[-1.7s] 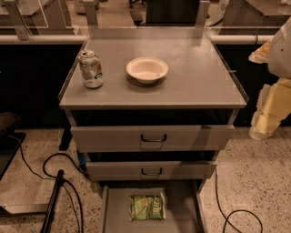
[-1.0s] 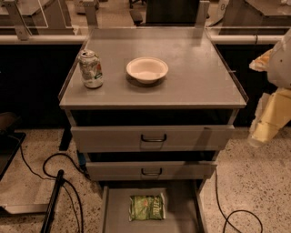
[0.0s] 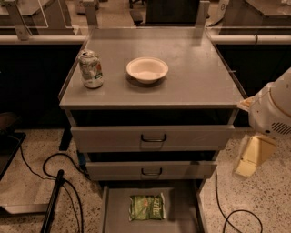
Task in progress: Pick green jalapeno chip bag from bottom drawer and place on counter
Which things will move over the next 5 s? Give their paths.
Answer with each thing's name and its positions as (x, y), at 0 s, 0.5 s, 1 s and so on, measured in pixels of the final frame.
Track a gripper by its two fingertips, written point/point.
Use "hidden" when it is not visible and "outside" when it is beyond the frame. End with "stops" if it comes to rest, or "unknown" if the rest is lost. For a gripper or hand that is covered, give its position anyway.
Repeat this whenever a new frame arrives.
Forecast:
robot gripper with yellow fingers: (239, 176)/(238, 106) (224, 196)/(222, 128) (214, 209)/(212, 144) (206, 218)/(205, 157) (197, 230)/(197, 172) (194, 231)/(195, 176) (190, 230)/(194, 177) (187, 226)/(194, 175) (183, 226)/(191, 178) (178, 228)/(187, 182) (174, 230)/(182, 186)

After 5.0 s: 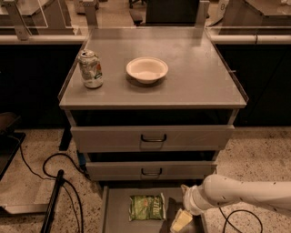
robot gripper with yellow fingers: (174, 230)/(182, 186) (172, 231)/(181, 187) (168, 230)/(177, 189) (163, 231)/(173, 191) (157, 230)/(168, 192) (151, 229)/(163, 194) (151, 227)/(162, 193) (150, 225)/(162, 192) (150, 224)/(162, 192) stops

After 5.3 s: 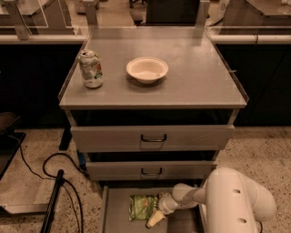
green jalapeno chip bag: (147, 208) (146, 208) (146, 208) (145, 210) (144, 215) (143, 214) (142, 211) (146, 213) (151, 215) (158, 215) (169, 211)
robot gripper with yellow fingers: (149, 226)/(160, 194) (149, 221)/(157, 198) (150, 216)/(155, 201) (150, 214)/(153, 204) (150, 218)/(153, 208) (149, 216)/(152, 206) (149, 213)/(152, 203) (153, 216)/(156, 206) (157, 219)/(160, 208) (165, 219)/(169, 208) (176, 217)/(181, 205)

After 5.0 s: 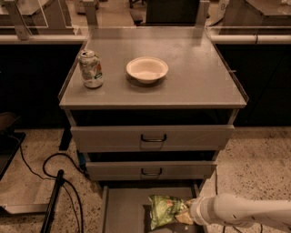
green jalapeno chip bag: (169, 211) (169, 207) (176, 199) (185, 191) (191, 187) (201, 176) (217, 156) (221, 145) (226, 134) (233, 119) (237, 108)
robot gripper with yellow fingers: (176, 217)/(181, 205) (176, 213)/(181, 202) (183, 207)/(188, 196) (192, 200)/(198, 189) (198, 197)/(205, 186) (208, 187)/(216, 176) (223, 170)/(232, 159) (228, 160)/(238, 148) (233, 149)/(243, 137) (240, 131)/(252, 118) (244, 121)/(257, 108)

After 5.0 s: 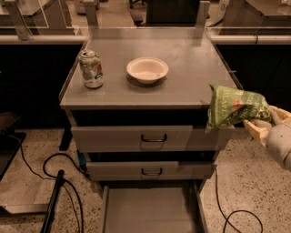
green jalapeno chip bag: (237, 108) (234, 103) (226, 86) (219, 83) (220, 76) (219, 63) (213, 62) (206, 70) (201, 75) stops
robot gripper with yellow fingers: (244, 121)/(257, 108) (241, 115)/(254, 102) (232, 98)/(246, 85) (225, 94)/(237, 81) (226, 87)/(237, 76) (224, 73)/(236, 64) (219, 71)/(230, 64) (212, 76)/(222, 68) (206, 81)/(216, 71) stops

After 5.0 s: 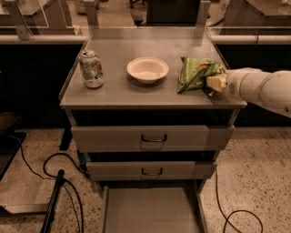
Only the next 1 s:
robot gripper with yellow fingers: (207, 81)/(217, 71) (200, 84)/(219, 69) (193, 86)/(222, 66)

